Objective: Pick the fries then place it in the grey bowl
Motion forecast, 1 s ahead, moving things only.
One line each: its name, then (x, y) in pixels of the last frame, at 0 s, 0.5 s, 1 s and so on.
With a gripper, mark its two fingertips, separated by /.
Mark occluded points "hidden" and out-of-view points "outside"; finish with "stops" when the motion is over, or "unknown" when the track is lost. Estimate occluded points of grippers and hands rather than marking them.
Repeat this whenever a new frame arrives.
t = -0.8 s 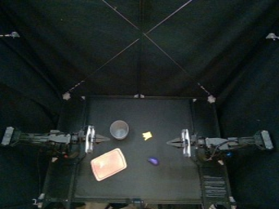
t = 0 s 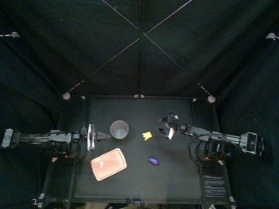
right gripper: (158, 129)/(158, 121) (150, 133)/(152, 124) (146, 140)/(146, 130)

